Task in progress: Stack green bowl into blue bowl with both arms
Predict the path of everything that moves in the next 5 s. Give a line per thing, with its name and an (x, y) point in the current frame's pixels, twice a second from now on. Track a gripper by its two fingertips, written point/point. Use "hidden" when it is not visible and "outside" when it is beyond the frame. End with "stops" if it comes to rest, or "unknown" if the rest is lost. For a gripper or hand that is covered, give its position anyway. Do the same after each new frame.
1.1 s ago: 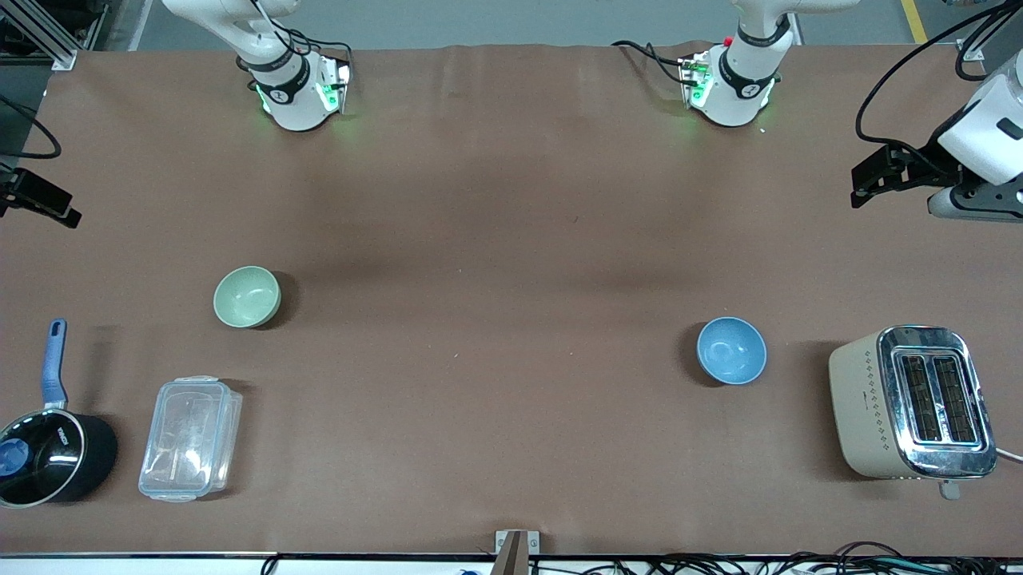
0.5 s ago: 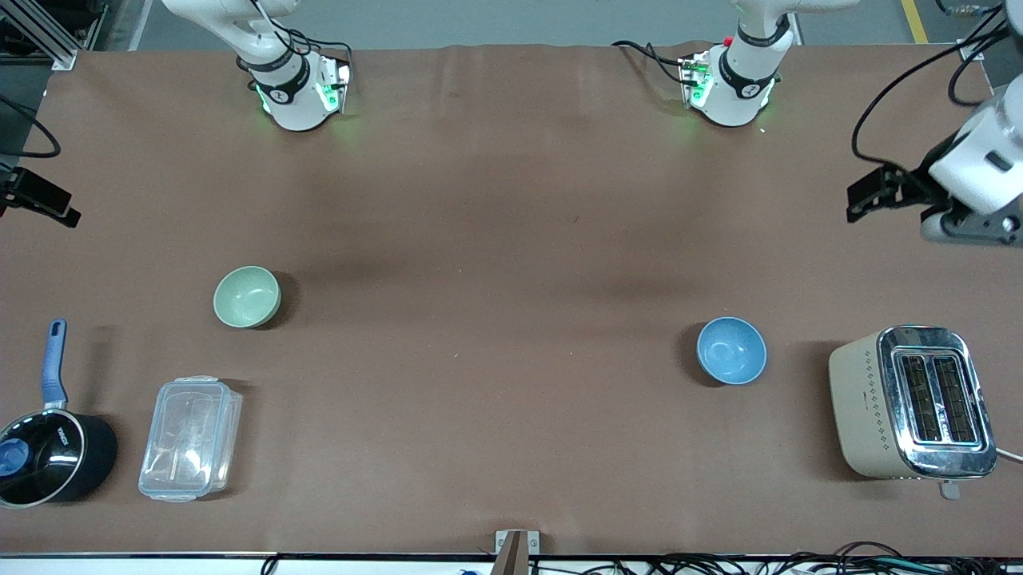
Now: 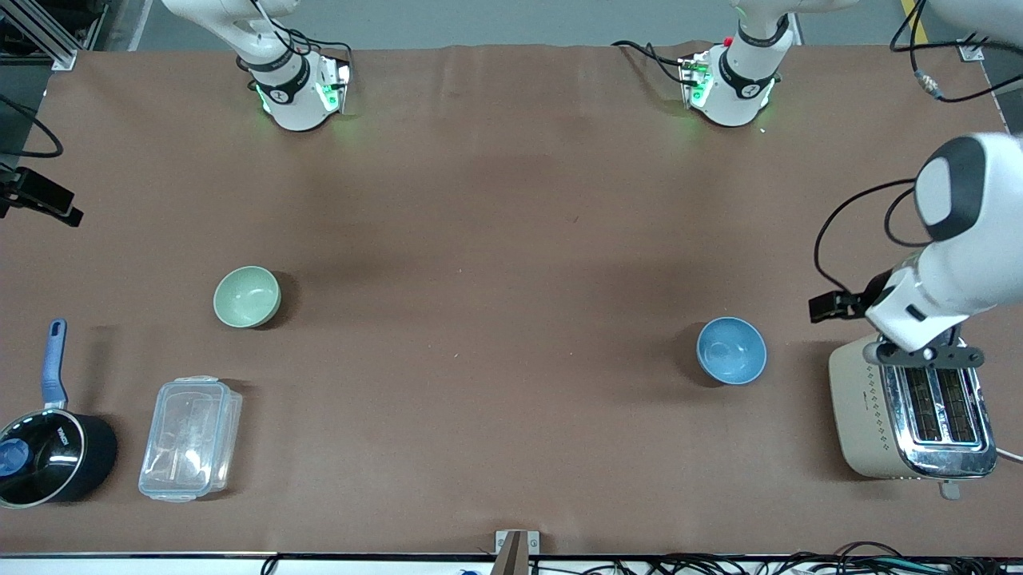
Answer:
green bowl: (246, 297) (246, 297) (246, 297) (246, 297) (245, 297) (226, 293) (254, 291) (376, 290) (445, 284) (456, 283) (468, 282)
blue bowl: (731, 350) (731, 350) (731, 350) (725, 350) (663, 354) (534, 306) (484, 289) (475, 284) stops
robot's left gripper: (814, 318)/(871, 320) (772, 347)/(821, 349) (751, 355)/(782, 357) (757, 356)/(759, 356) (690, 358)/(693, 358) (564, 306)/(567, 306) (508, 285)/(510, 285) (499, 300)/(522, 299) (645, 343)/(701, 337) (800, 309)/(868, 307) (857, 232)/(928, 235)
robot's right gripper: (11, 215)/(79, 223) (80, 269)/(138, 273) (163, 286)/(209, 287) (197, 296)/(238, 296) (217, 300)/(230, 300) (196, 296)/(199, 296) (207, 294)/(209, 294) (358, 281)/(360, 282) (439, 269)/(441, 270) stops

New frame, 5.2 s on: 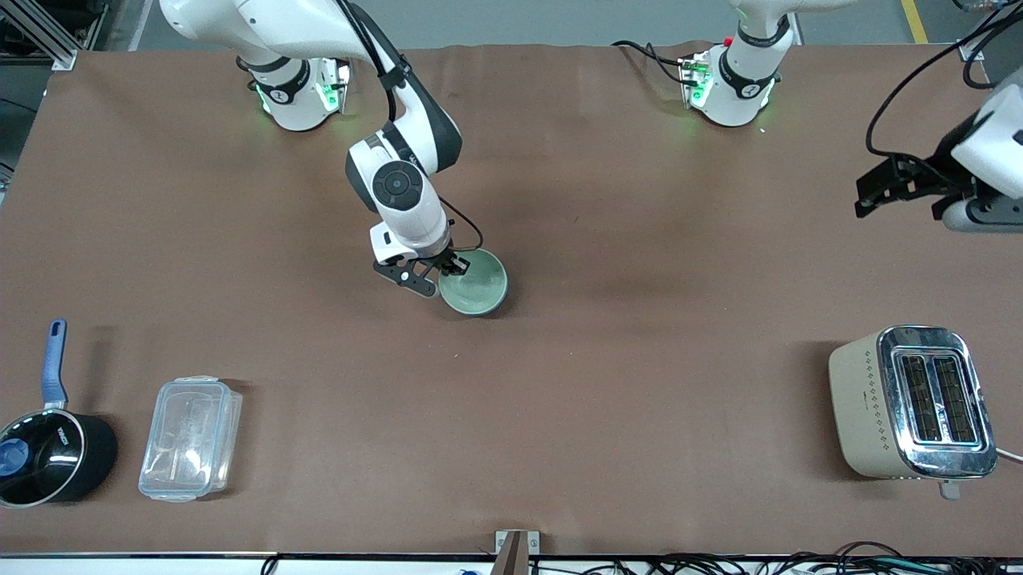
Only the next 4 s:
robot's left gripper: (859, 211)/(930, 213) (853, 189)/(923, 191) stops
robot's right gripper: (445, 271)/(447, 272) (449, 269)/(451, 269) (447, 270)/(451, 272) (427, 272)/(451, 284) (250, 273)/(300, 291) (104, 236)/(162, 246) outside/(41, 217) outside/(38, 217) outside/(48, 214)

